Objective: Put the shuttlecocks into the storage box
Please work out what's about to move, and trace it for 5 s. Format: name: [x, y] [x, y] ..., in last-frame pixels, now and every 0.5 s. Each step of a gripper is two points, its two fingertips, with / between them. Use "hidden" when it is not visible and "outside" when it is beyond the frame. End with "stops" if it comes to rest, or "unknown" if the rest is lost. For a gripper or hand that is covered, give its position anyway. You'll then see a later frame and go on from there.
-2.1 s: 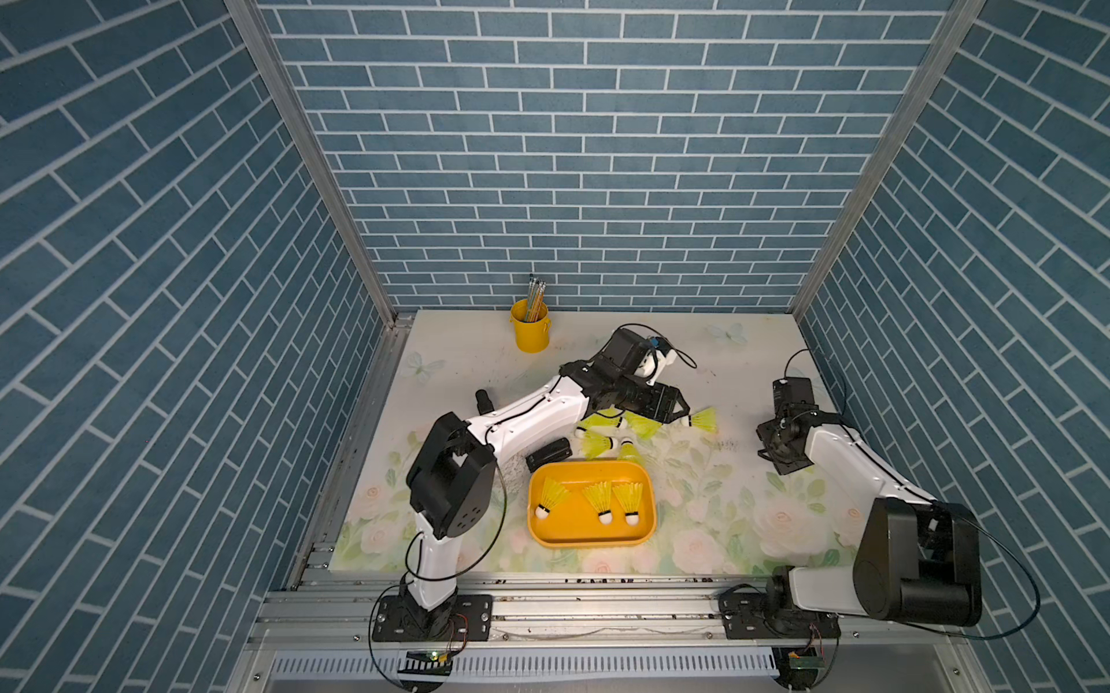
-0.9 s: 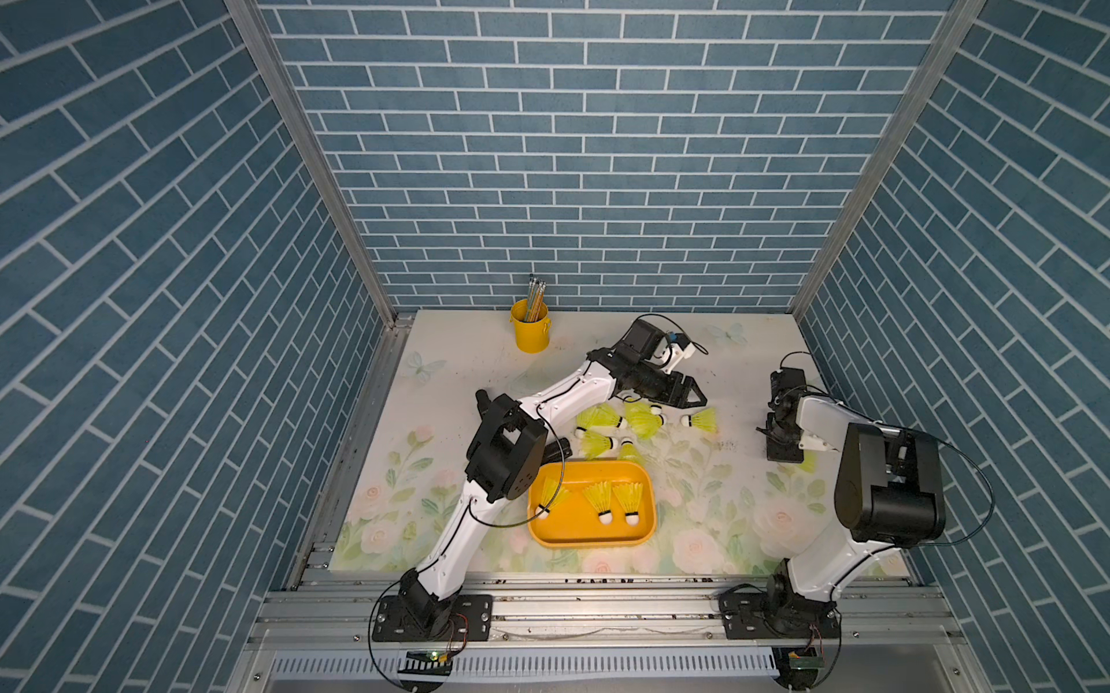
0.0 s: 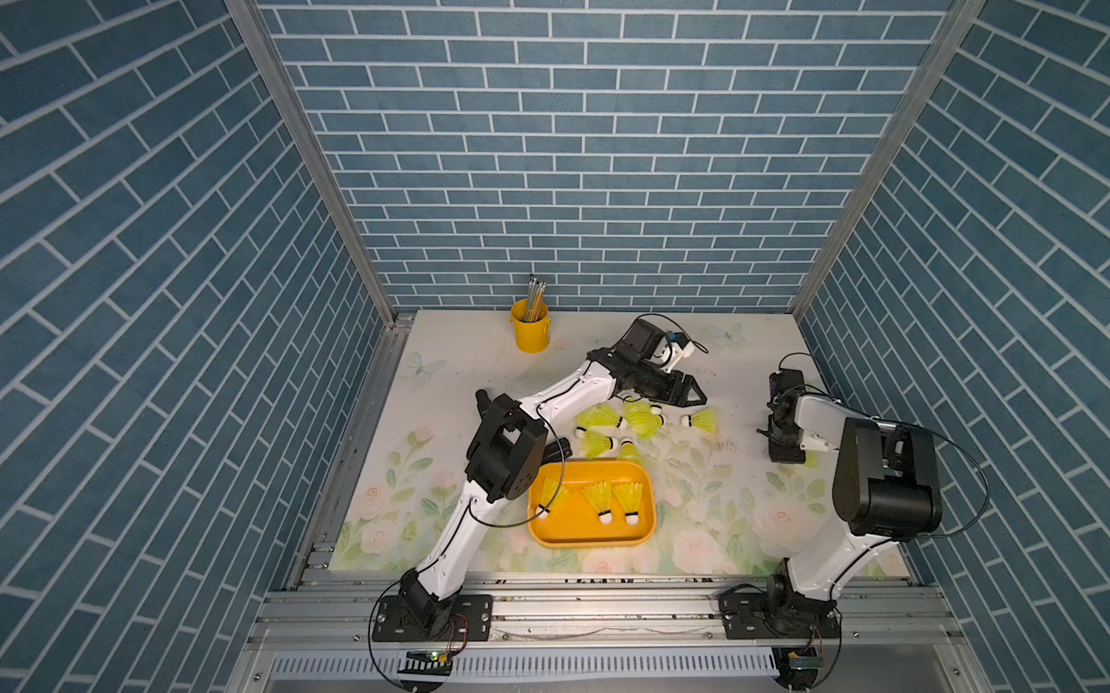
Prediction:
yellow shuttlecock: [800, 457] hidden hidden [600, 473] [591, 482] [577, 497] [571, 505] [571, 507] [571, 511] stops
robot's left gripper: [685, 396]/[705, 399] [660, 401]/[682, 403] [601, 418]/[626, 419] [542, 460]/[570, 457] [521, 477]/[549, 473] [518, 502]/[545, 499] stops
robot's right gripper: [783, 448]/[784, 458] [748, 412]/[754, 422] [678, 413]/[689, 420] [612, 470]/[623, 471] [583, 513]/[593, 512] [573, 523]/[584, 522] [574, 529]/[585, 529] stops

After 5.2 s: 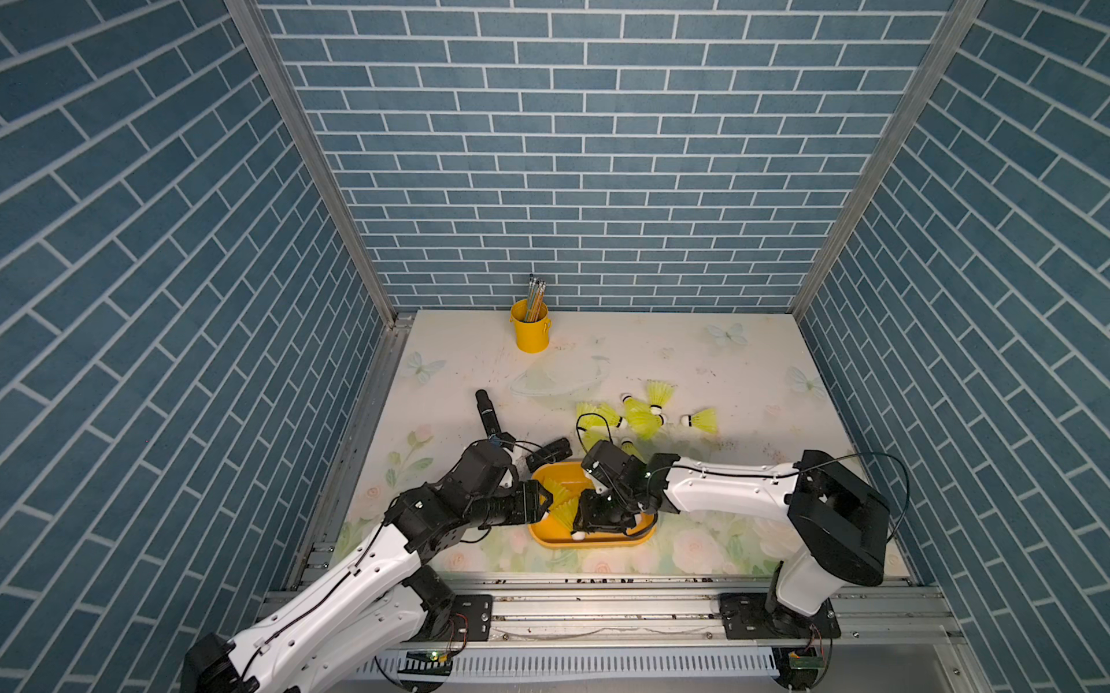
robot's left gripper: [525, 502]/[552, 499] [525, 502]/[552, 499] [526, 501]/[552, 499] [526, 500]/[553, 498] [528, 505]/[553, 503] [526, 524]/[551, 523] [527, 523]/[553, 522] stops

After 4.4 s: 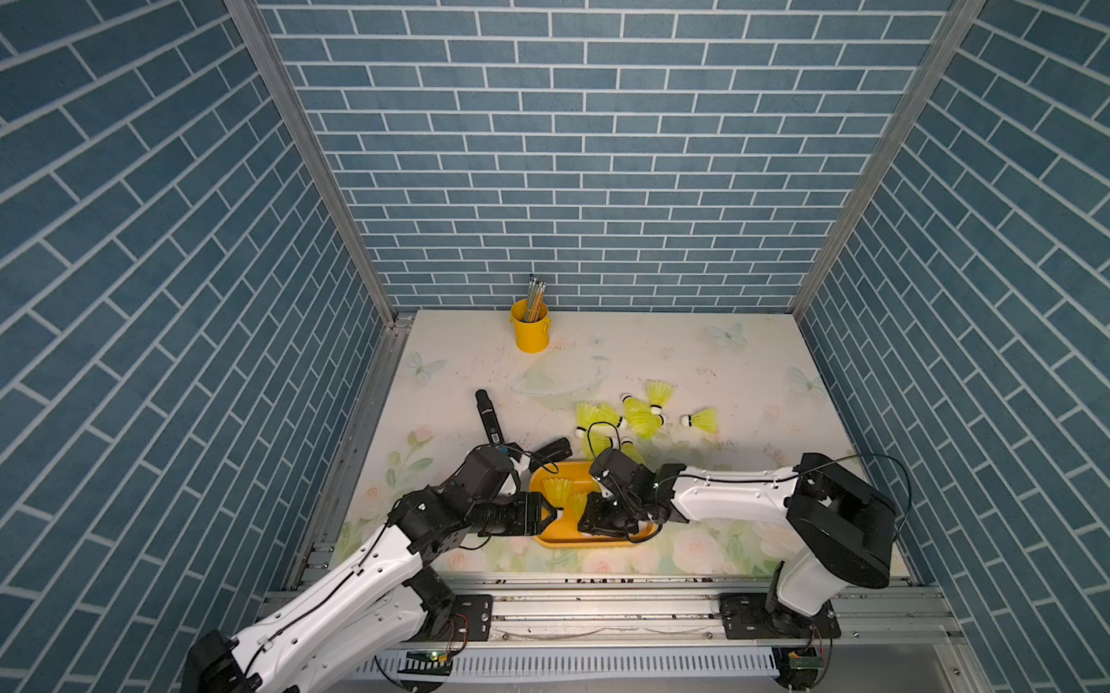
robot's left gripper: [531, 517]/[556, 516] [531, 517]/[556, 515] [531, 516]/[557, 515] [535, 511]/[561, 509] [567, 461]/[594, 461] [611, 410]/[637, 412] [631, 403]/[655, 407] [627, 396]/[650, 400] [624, 394]/[646, 397] stops
robot's right gripper: [580, 527]/[590, 529] [574, 525]/[590, 527] [576, 523]/[594, 526] [578, 504]/[598, 506] [628, 426]/[645, 434] [680, 397]/[694, 413] [688, 405]/[696, 425] [685, 410]/[689, 431] [687, 414]/[690, 429] [687, 415]/[689, 425] [691, 405]/[695, 415]

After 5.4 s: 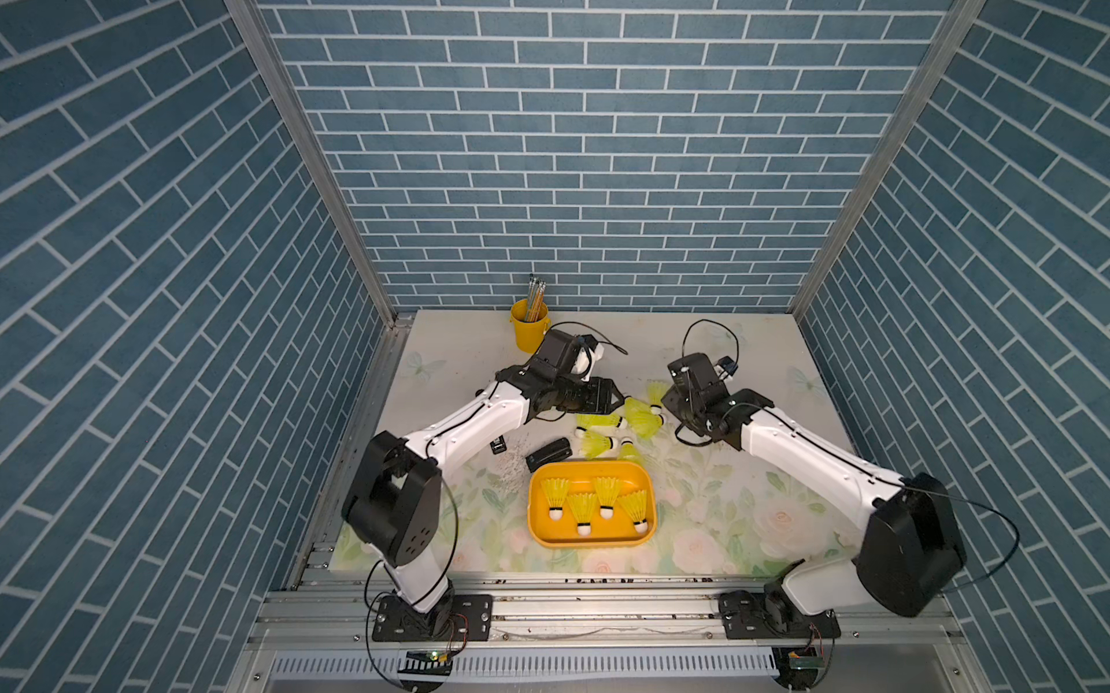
yellow shuttlecock: [663, 395] [631, 426] [569, 480] [559, 496] [550, 511] [549, 515] stops
robot's left gripper: [599, 400]/[623, 400] [556, 433]/[582, 432] [513, 479]/[540, 474] [499, 504]/[527, 497] [504, 514]/[529, 508] [507, 529]/[532, 524] [508, 530]/[533, 526] [509, 530]/[533, 526] [510, 525]/[535, 521] [524, 498]/[548, 493] [551, 458]/[575, 454]
robot's right gripper: [674, 396]/[682, 404] [619, 450]/[630, 451] [562, 503]/[572, 500] [551, 529]/[561, 526] [547, 533]/[557, 530] [548, 535]/[558, 532] [546, 537]/[559, 532] [545, 534]/[560, 529] [546, 526]/[563, 521] [566, 465]/[584, 463] [624, 411]/[640, 408]

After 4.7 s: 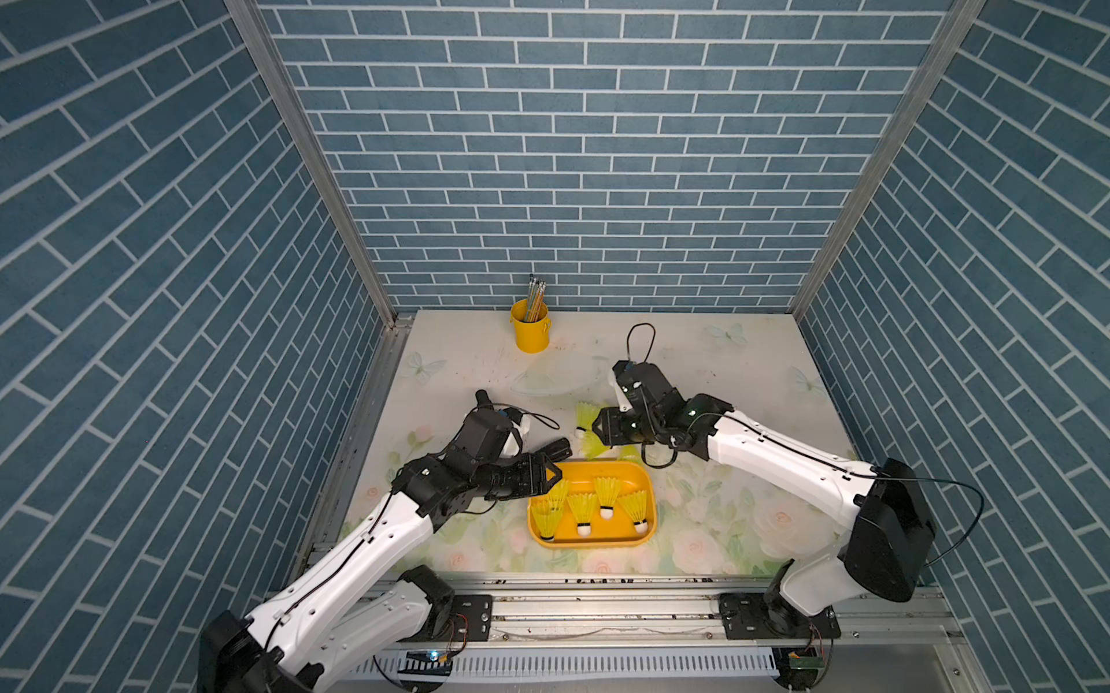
robot's left gripper: [536, 479]/[561, 475] [557, 449]/[581, 445] [555, 427]/[578, 421] stops
robot's right gripper: [593, 427]/[610, 426] [627, 414]/[642, 407] [622, 424]/[632, 413] [618, 424]/[628, 409] [615, 430]/[623, 414] [609, 428]/[616, 414] [607, 430]/[613, 420] [606, 432]/[613, 423] [610, 432]/[620, 420] [607, 431]/[615, 419] [605, 427]/[610, 419]

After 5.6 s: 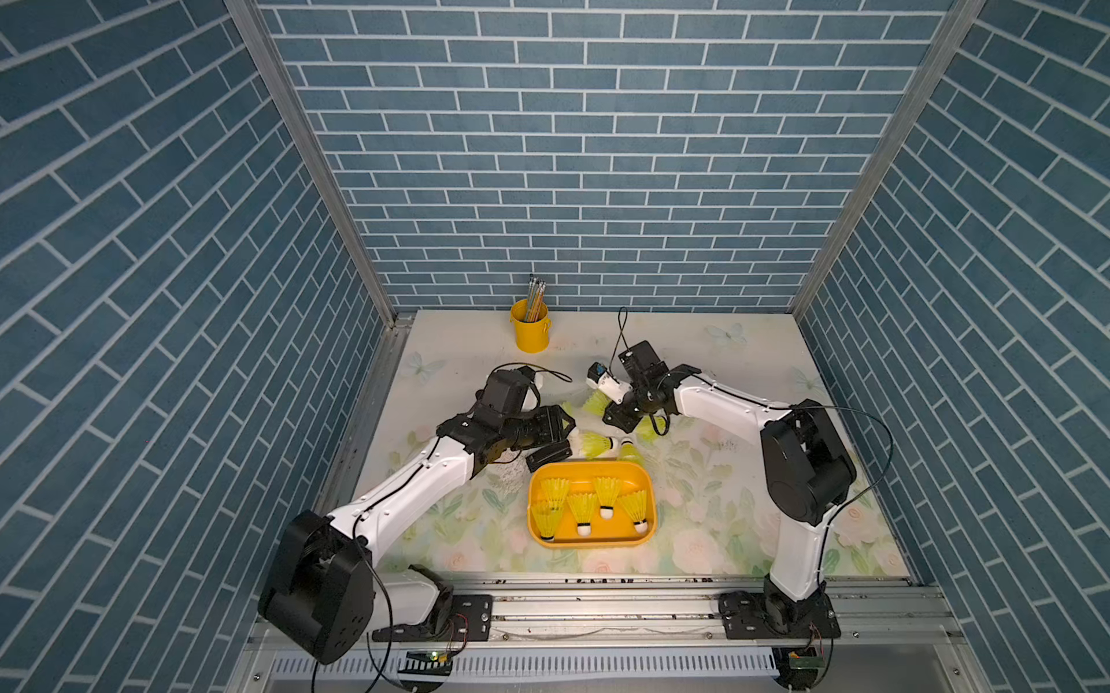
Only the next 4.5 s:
yellow shuttlecock: [600, 407] [604, 432] [604, 468] [601, 495] [601, 505] [600, 507] [603, 516] stops
yellow shuttlecock: [567, 418] [565, 417] [565, 416] [583, 413] stops
robot's left gripper: [551, 429]/[574, 423] [553, 442]/[575, 437] [556, 479]/[580, 479] [549, 503]/[573, 503] [554, 509]/[579, 510] [555, 509]/[580, 510] [555, 508]/[581, 509] [557, 507]/[582, 508] [565, 491]/[592, 492] [556, 448]/[582, 447]
robot's right gripper: [605, 420]/[611, 413] [612, 438]/[620, 432] [603, 489]/[611, 484] [599, 521]/[608, 518] [599, 524]/[608, 522] [599, 528]/[609, 525] [599, 530]/[613, 527] [600, 527]/[614, 524] [602, 473]/[619, 470] [631, 423]/[646, 415]

